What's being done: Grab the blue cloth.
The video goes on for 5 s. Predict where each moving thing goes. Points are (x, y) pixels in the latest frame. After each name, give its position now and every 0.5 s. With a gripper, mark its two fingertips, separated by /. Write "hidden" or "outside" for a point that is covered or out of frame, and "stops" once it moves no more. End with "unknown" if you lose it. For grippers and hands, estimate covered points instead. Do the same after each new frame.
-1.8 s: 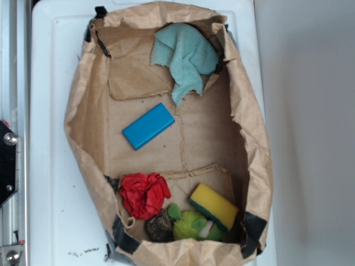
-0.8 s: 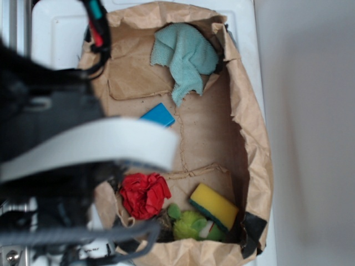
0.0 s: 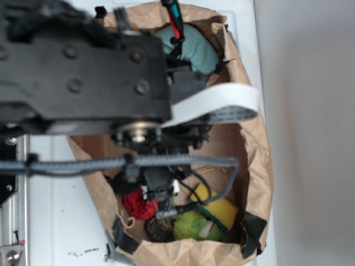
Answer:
black robot gripper: (158, 186)/(156, 90) (189, 172)/(179, 86) (195, 162)/(165, 85) (199, 158)/(159, 85) (205, 155)/(160, 87) (214, 142)/(168, 82) (216, 129)/(175, 76) (213, 122)/(177, 75) (206, 121)/(172, 78) (210, 121)/(168, 67) (212, 110)/(170, 55)

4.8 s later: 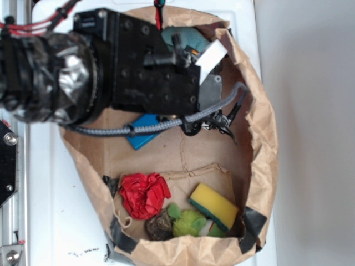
light blue cloth: (184, 60) (184, 60) (184, 60) (185, 61) (186, 63) (186, 63) (185, 64) (187, 71) (191, 80) (184, 85) (169, 87)
black robot gripper: (211, 113)/(168, 57) (214, 105)/(174, 54) (213, 101)/(177, 57) (205, 92)/(184, 65) (197, 83)/(189, 73) (197, 83)/(190, 73) (196, 80)/(188, 70) (197, 81)/(189, 70) (201, 88)/(193, 77) (191, 90)/(184, 79) (171, 90)/(166, 78)

